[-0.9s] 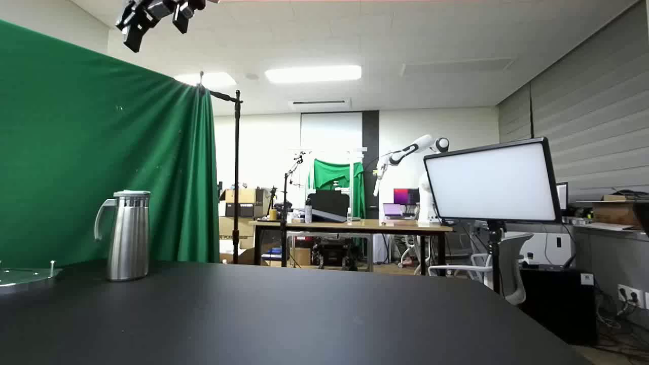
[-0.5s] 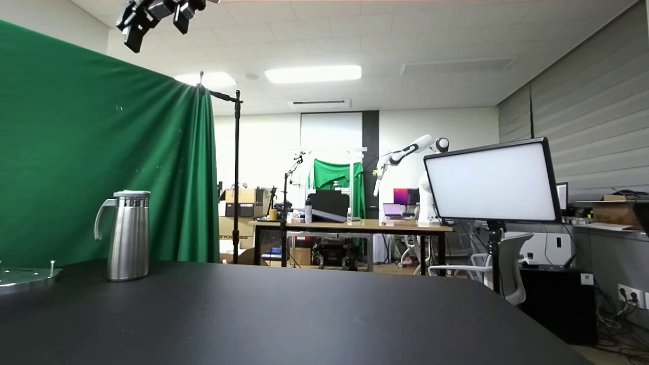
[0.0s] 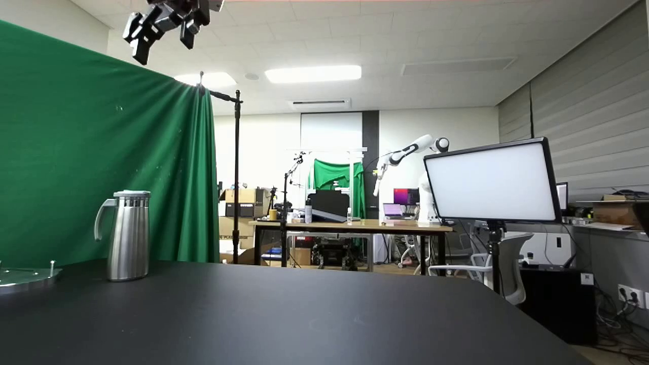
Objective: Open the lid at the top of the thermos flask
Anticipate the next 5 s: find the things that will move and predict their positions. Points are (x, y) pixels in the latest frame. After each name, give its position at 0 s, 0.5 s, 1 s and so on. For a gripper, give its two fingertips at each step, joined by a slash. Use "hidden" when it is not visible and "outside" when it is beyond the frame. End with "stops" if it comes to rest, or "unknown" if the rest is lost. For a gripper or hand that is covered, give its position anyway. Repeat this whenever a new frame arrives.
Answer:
gripper: (185, 46)/(142, 60) (188, 109)/(152, 111) (168, 142)/(134, 140) (166, 149)/(134, 147) (159, 154)/(126, 153) (144, 170)/(122, 171) (141, 182)/(137, 182) (132, 184)/(132, 184) stops

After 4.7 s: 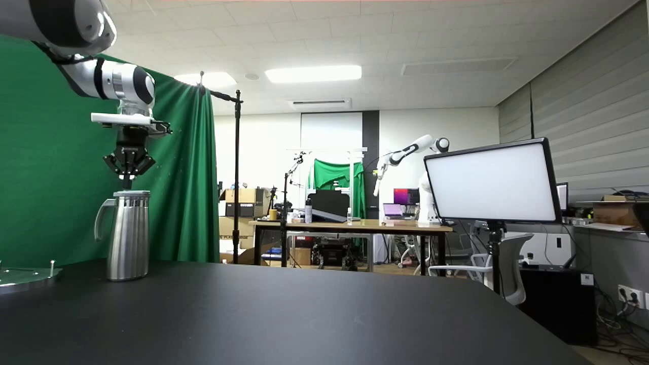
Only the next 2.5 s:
gripper: (128, 188)/(127, 188) (128, 188)/(128, 188) (128, 190)/(127, 190) (128, 191)/(127, 191) (131, 182)/(131, 182) (141, 159)/(128, 159)

